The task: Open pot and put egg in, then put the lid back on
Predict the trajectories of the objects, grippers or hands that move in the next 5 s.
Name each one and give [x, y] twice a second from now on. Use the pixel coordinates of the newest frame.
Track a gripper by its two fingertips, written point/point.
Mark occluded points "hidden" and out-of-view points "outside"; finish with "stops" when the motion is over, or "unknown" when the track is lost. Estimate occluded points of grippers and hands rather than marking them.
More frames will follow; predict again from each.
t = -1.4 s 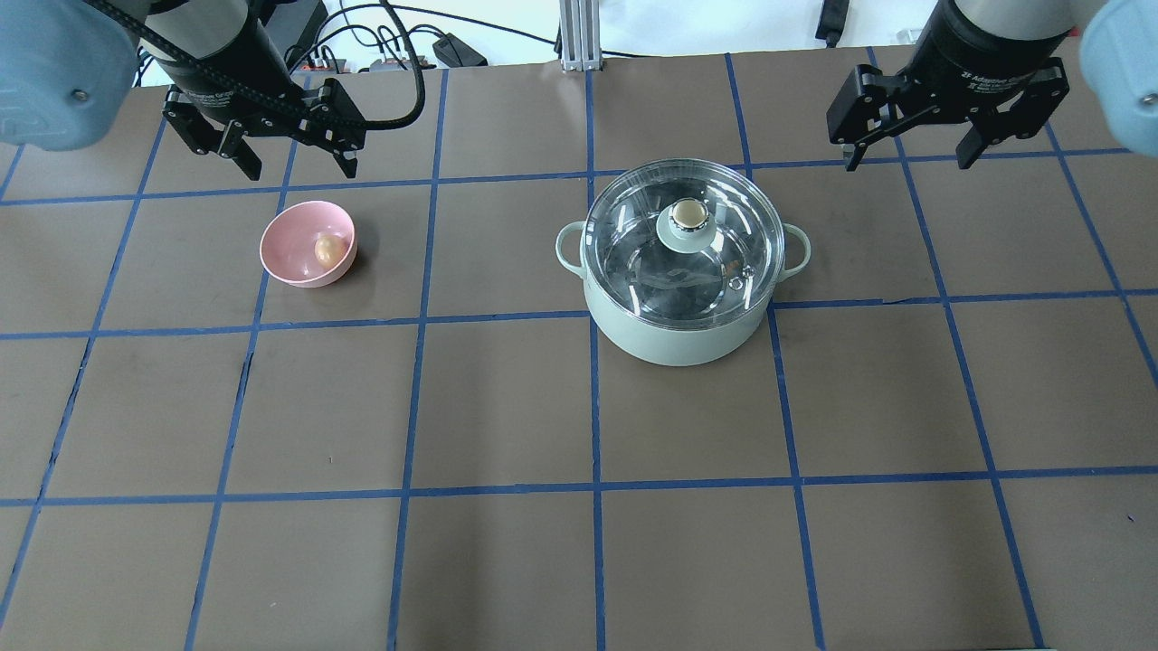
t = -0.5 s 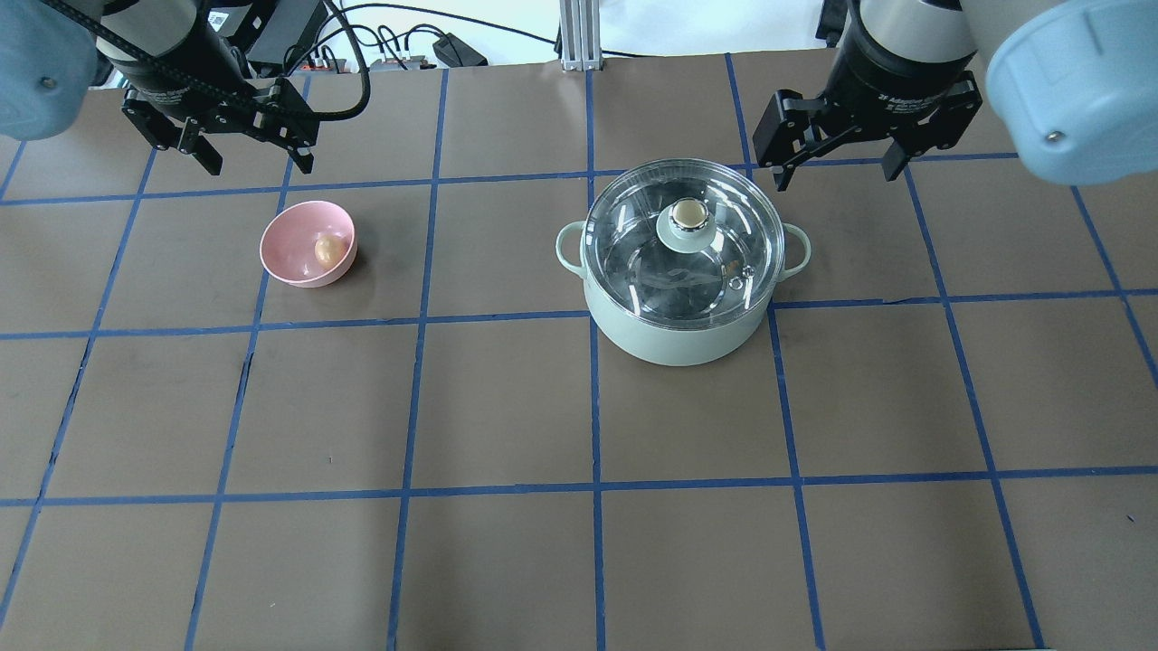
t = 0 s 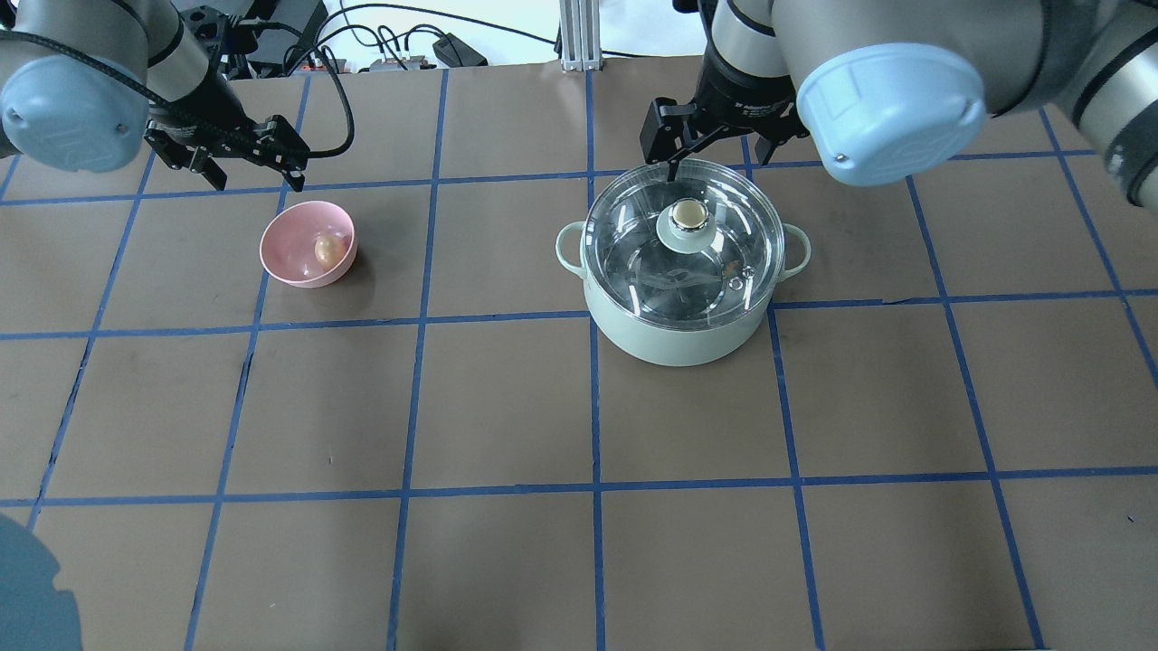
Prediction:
glass pot lid: [684, 244] [684, 244] [684, 244] [684, 244] [684, 244] [684, 244] [686, 244] [745, 217] [804, 191] [896, 173] [1019, 165]
brown egg: [327, 250] [327, 250] [327, 250] [327, 250] [326, 253] [322, 255] [311, 257] [305, 232] [298, 208] [379, 186] [548, 168]
robot's left gripper: [226, 183]/[299, 184] [253, 207]/[317, 209] [275, 239]/[334, 240] [281, 249]/[339, 251] [285, 256]/[342, 259] [286, 253]/[342, 256] [298, 258]/[336, 260] [299, 255]/[329, 255] [266, 221]/[299, 220] [342, 179]/[379, 175] [522, 173]/[559, 164]
robot's right gripper: [677, 178]/[763, 165] [652, 179]/[730, 167] [650, 198]/[725, 187] [654, 206]/[727, 195] [655, 215]/[724, 205] [658, 227]/[723, 219] [669, 230]/[709, 225] [663, 228]/[702, 224] [725, 188]/[769, 183] [905, 148]/[950, 139] [1013, 149]/[1055, 137]

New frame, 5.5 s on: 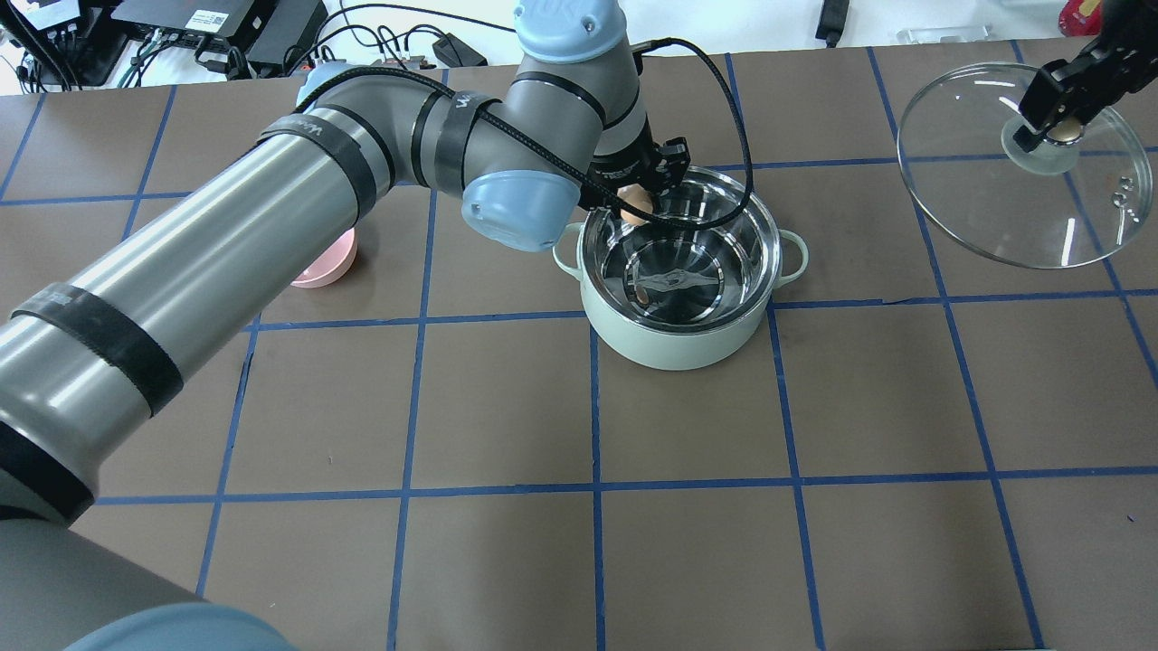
glass pot lid: [1024, 165] [1037, 170] [1037, 174] [1037, 174] [1029, 174] [961, 166] [812, 168] [717, 200] [664, 230] [673, 231] [682, 237]
brown egg: [633, 203] [662, 228] [671, 246] [675, 266] [712, 262] [729, 260] stops
robot's left gripper: [616, 209]/[652, 199] [648, 233]/[683, 223] [658, 253]/[692, 243] [655, 263]/[696, 251] [650, 240]/[706, 223] [499, 159]/[578, 140] [213, 114]/[298, 89] [172, 151]/[259, 131] [135, 179]/[230, 169] [154, 174]/[246, 158] [156, 175]/[248, 160]
robot's right gripper: [1022, 151]/[1062, 137] [1036, 155]/[1076, 142] [1037, 158]/[1076, 146] [1036, 159]/[1075, 147] [1035, 160]/[1074, 147] [980, 151]/[1022, 142] [810, 146]/[854, 138] [682, 182]/[726, 175] [645, 208]/[685, 200] [655, 211]/[694, 202] [667, 217]/[706, 209]

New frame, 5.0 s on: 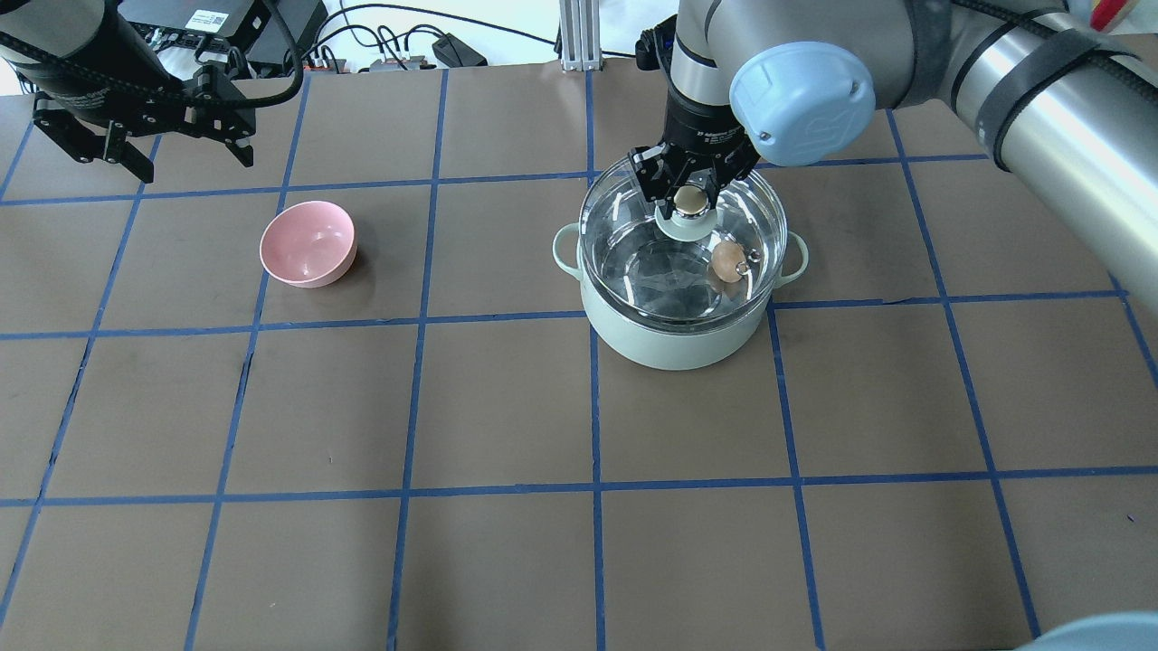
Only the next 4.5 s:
robot's right gripper: [667, 217]/[706, 209] [667, 223]/[705, 215] [666, 228]/[704, 220] [666, 231]/[703, 223] [666, 233]/[703, 226] [666, 234]/[703, 226] [667, 233]/[705, 225] [656, 225]/[729, 210] [693, 203]/[775, 187] [787, 179]/[881, 170]

